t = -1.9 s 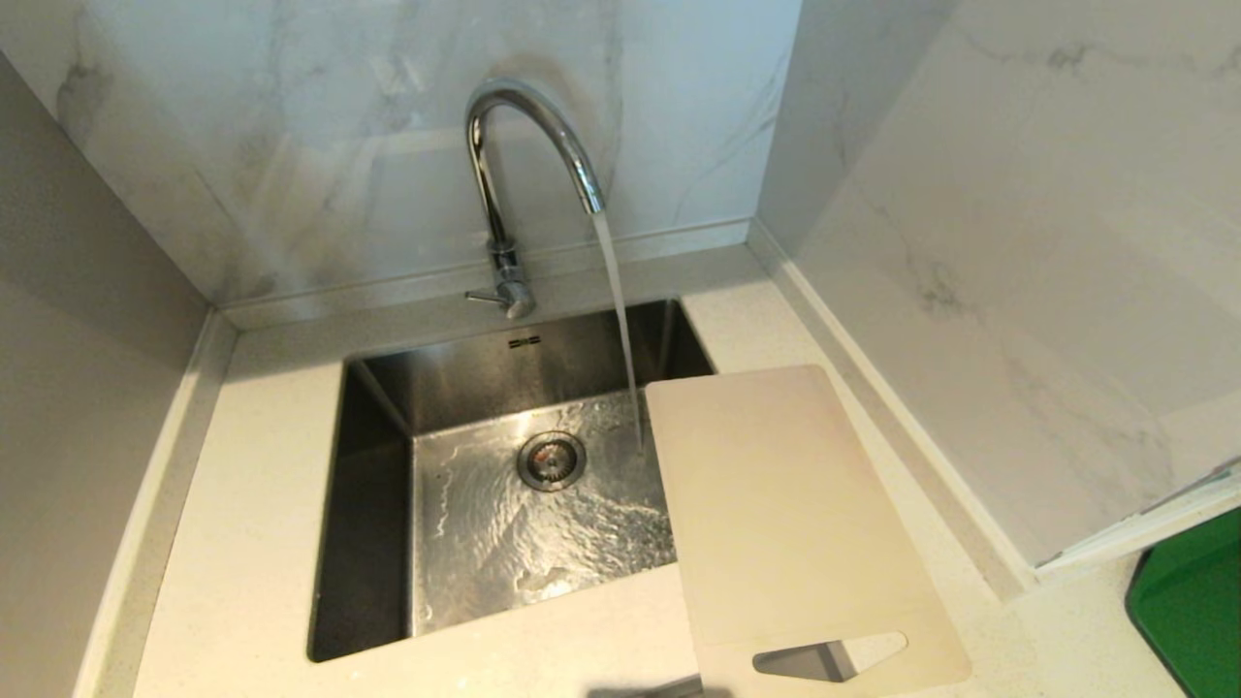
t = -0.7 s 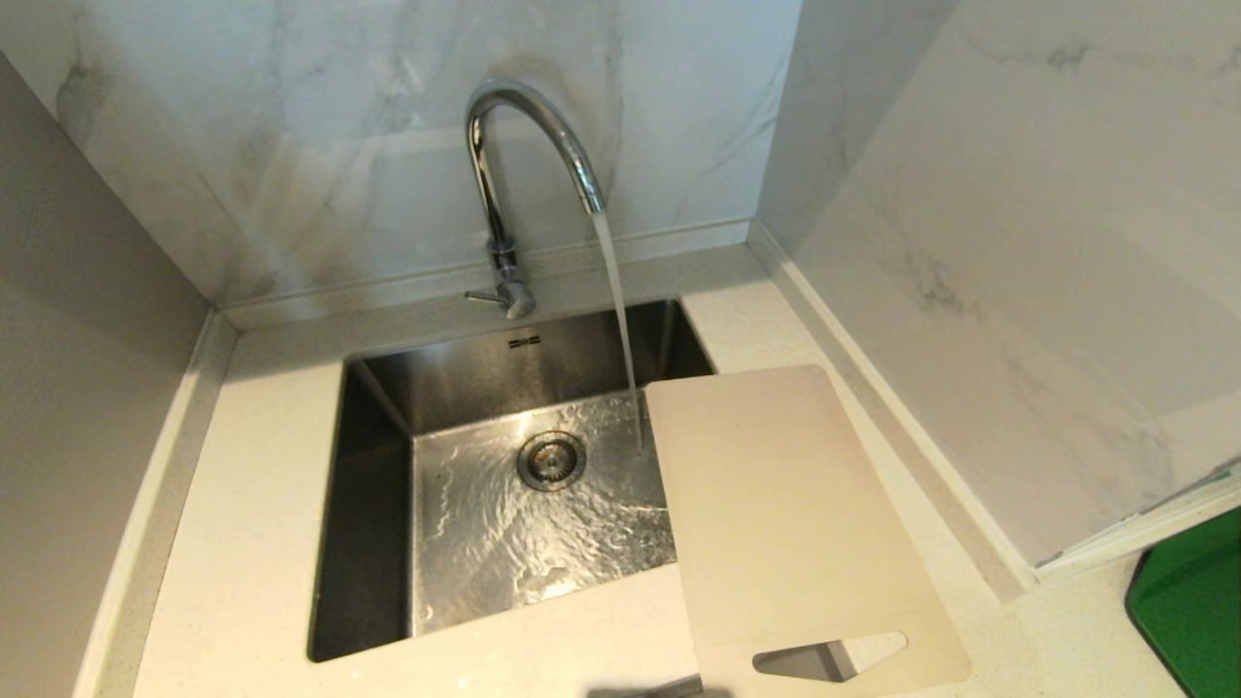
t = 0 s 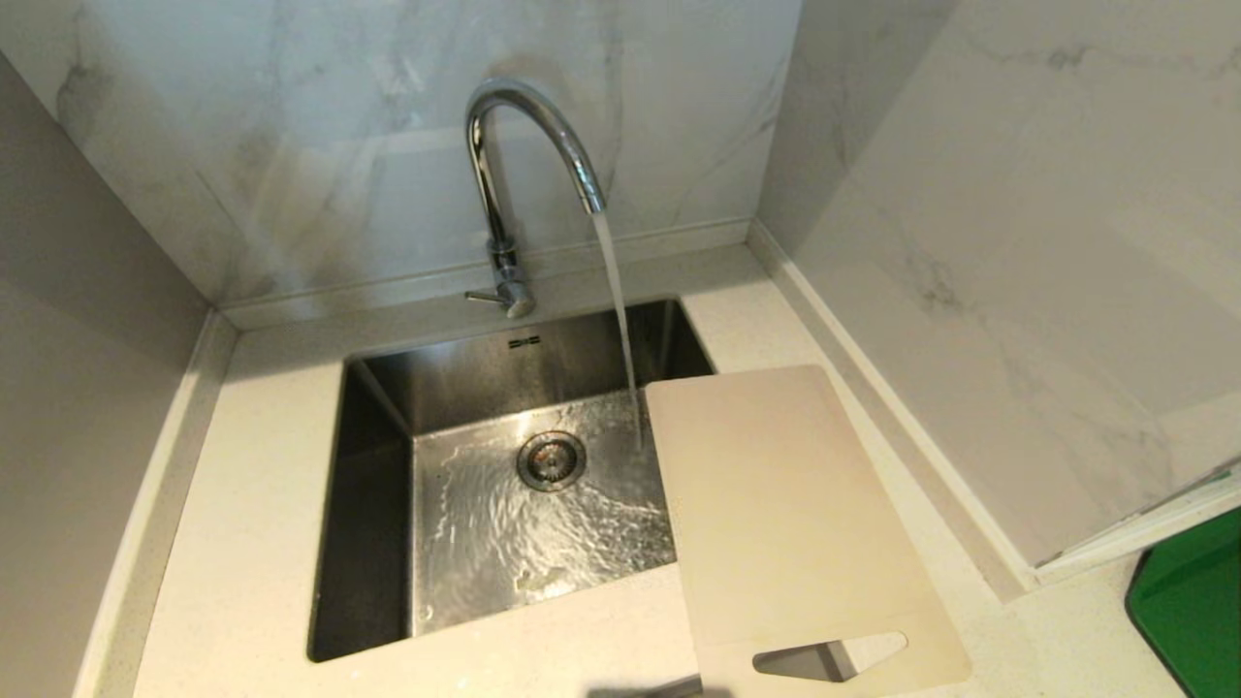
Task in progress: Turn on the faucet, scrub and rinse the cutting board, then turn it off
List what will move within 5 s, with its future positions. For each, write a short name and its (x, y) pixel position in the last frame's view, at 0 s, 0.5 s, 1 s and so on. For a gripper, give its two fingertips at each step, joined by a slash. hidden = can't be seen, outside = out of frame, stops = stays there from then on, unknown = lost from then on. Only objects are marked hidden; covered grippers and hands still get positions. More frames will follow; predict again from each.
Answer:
robot's right gripper: outside outside outside outside outside (1183, 558)/(1185, 558) (1016, 506)/(1018, 505) (937, 552)/(938, 550) (889, 646)/(898, 622) outside/(891, 648) outside/(857, 632)

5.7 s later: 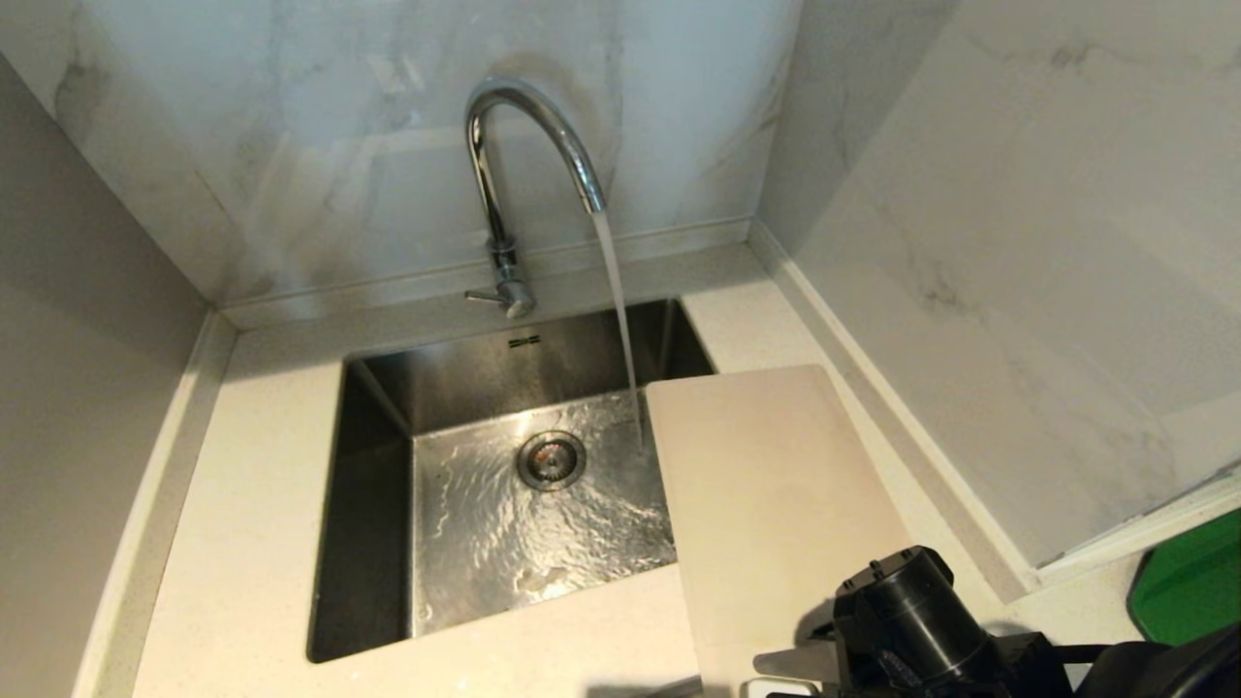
robot's right gripper: outside/(823, 642) outside/(829, 653) outside/(842, 674) outside/(842, 672) outside/(838, 675) outside/(833, 677) outside/(823, 684) outside stops

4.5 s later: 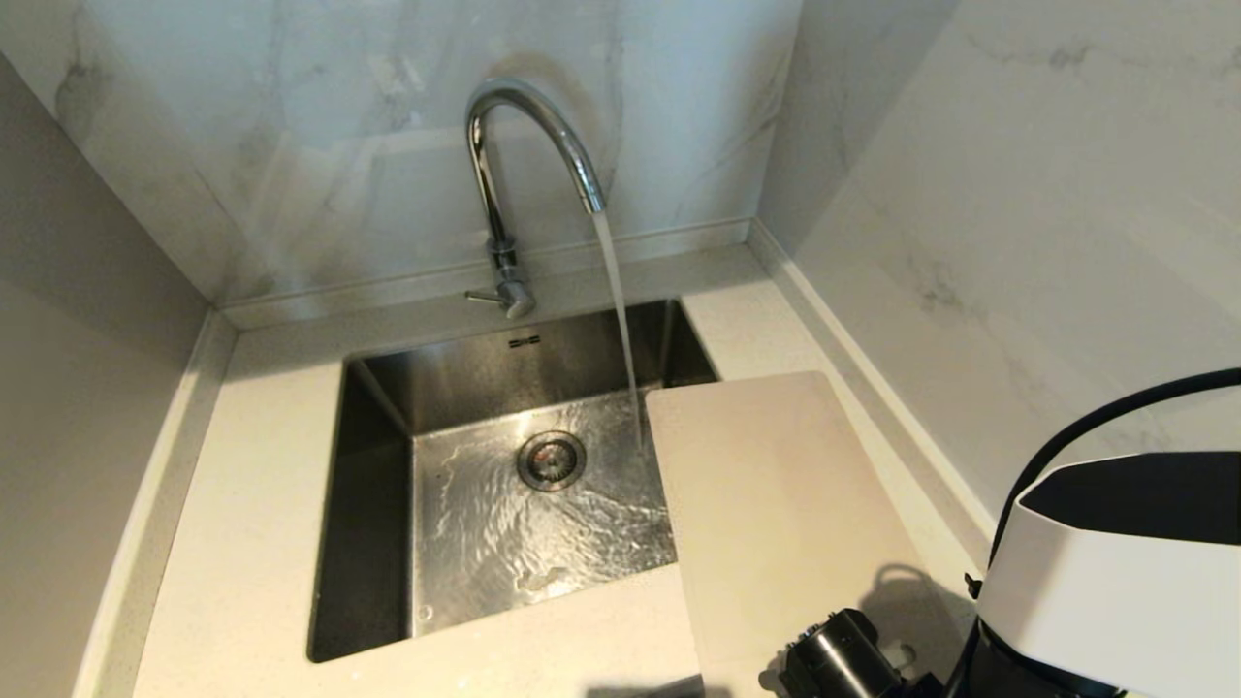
beige cutting board: (789, 543) (789, 544) (794, 553) (802, 564) (806, 563) (818, 560) (839, 563) (857, 563) (873, 558) (881, 550) (879, 532)
robot's right gripper: outside outside outside outside outside outside outside outside (953, 684)/(946, 666) (967, 640)/(959, 626) (949, 591)/(944, 578)

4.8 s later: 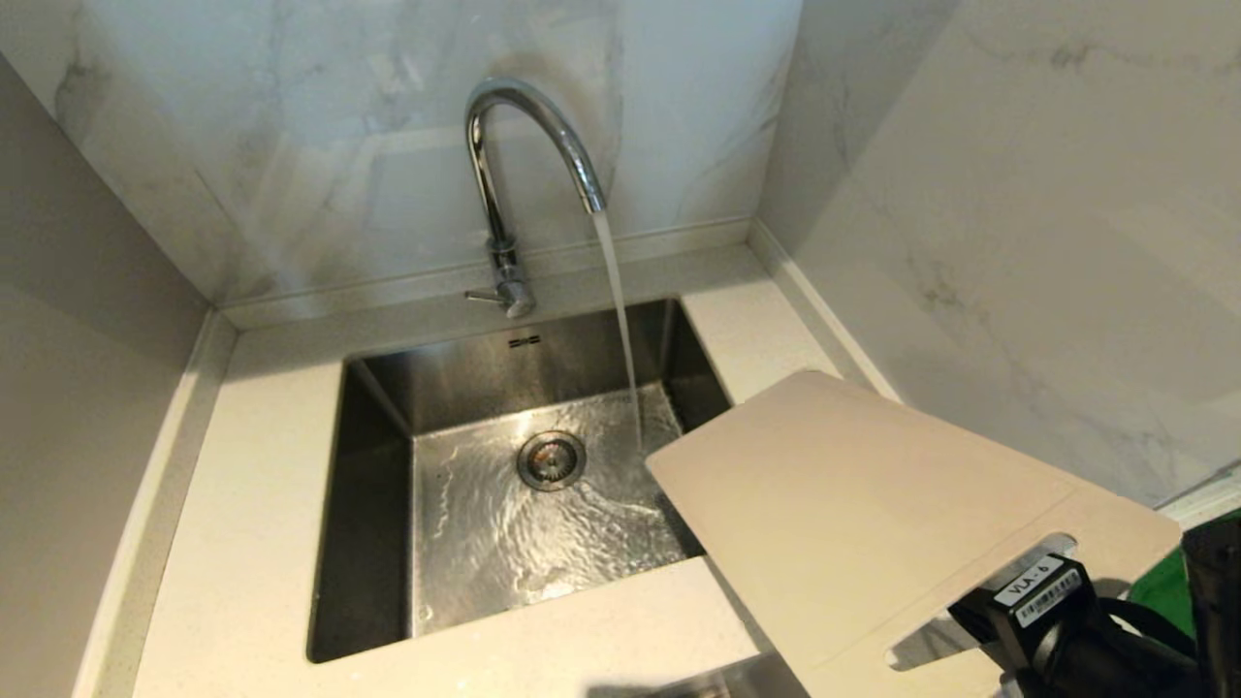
beige cutting board: (886, 545) (867, 515) (836, 534) (808, 575) (779, 580) (761, 580) (720, 563) (680, 553) (644, 541) (618, 527) (597, 512)
robot's right gripper: (954, 604)/(948, 592) (946, 582)/(941, 570) (942, 610)/(938, 598) (941, 677)/(937, 665) (918, 671)/(913, 659) (907, 669)/(902, 658) (862, 640)/(856, 630) (796, 600)/(789, 592) (762, 537)/(753, 532) (722, 508)/(713, 504) (699, 498)/(691, 494)

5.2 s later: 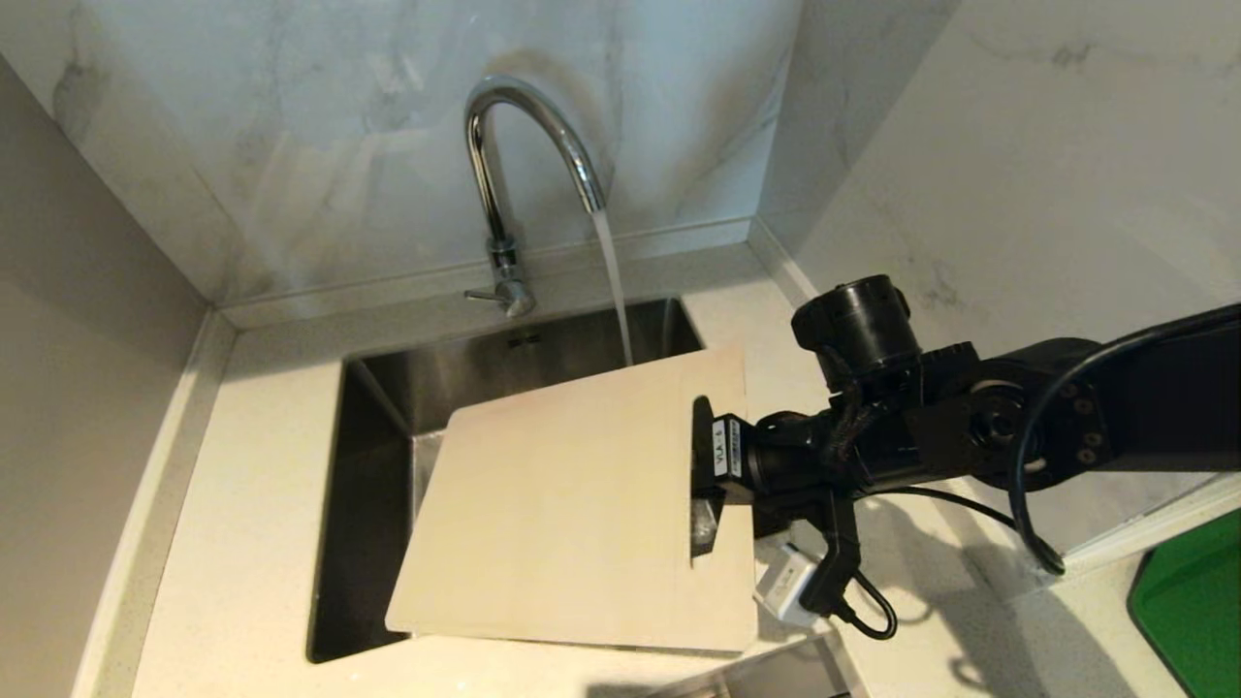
beige cutting board: (589, 504) (582, 483) (589, 452) (591, 430) (587, 406) (577, 401) (571, 399) (568, 400) (565, 405) (573, 430) (564, 451)
robot's right gripper: (689, 491)/(681, 488) (674, 476)/(667, 472) (679, 444)/(672, 441) (678, 423)/(672, 419) (673, 396)/(667, 393) (672, 380)/(667, 377) (669, 388)/(664, 384) (666, 382)/(661, 379) (660, 388)/(655, 385) (659, 408)/(654, 405) (656, 426)/(651, 423)

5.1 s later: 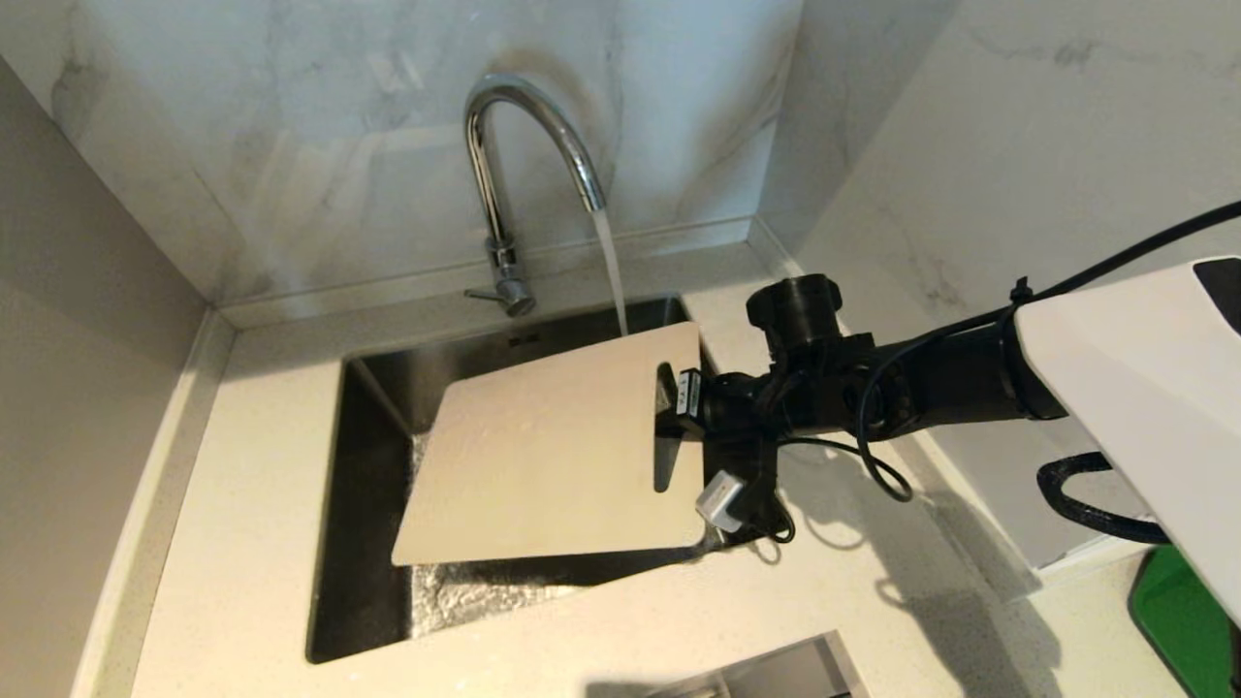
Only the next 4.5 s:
beige cutting board: (562, 454) (550, 470) (533, 479) (531, 483) (525, 483) (512, 514) (487, 547) (488, 565) stops
yellow and green sponge: hidden hidden hidden hidden hidden (92, 302) (339, 390) (461, 435) (498, 447) (511, 455)
robot's left gripper: outside outside outside outside outside (102, 236)/(105, 233) (355, 331)/(357, 328) (475, 390)/(478, 389) (509, 407)/(512, 405) (523, 416)/(526, 415)
robot's right gripper: (654, 429)/(648, 426) (650, 450)/(644, 447) (643, 457)/(638, 454) (643, 459)/(637, 456) (642, 460)/(637, 456) (630, 481)/(624, 478) (612, 506)/(606, 503) (615, 520)/(609, 517) stops

